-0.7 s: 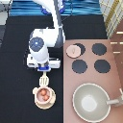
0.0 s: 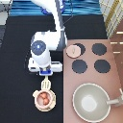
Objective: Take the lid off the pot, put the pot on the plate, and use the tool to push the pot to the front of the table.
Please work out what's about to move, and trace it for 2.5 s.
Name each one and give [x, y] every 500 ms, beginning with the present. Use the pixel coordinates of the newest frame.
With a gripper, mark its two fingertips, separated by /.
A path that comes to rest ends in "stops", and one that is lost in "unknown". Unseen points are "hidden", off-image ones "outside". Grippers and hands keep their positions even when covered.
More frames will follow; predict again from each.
pink pot with food: [44, 99] [44, 107] [43, 114] [43, 117] stops
cream plate: [46, 100] [45, 107] [45, 114] [46, 117] stops
cream slotted spatula: [46, 78] [45, 85] [44, 91] [44, 93] [44, 88] [44, 83]
gripper: [46, 73]/[49, 73] [45, 78]/[48, 78] [44, 84]/[47, 84] [44, 84]/[47, 84] [43, 78]/[46, 78] [43, 73]/[46, 72]

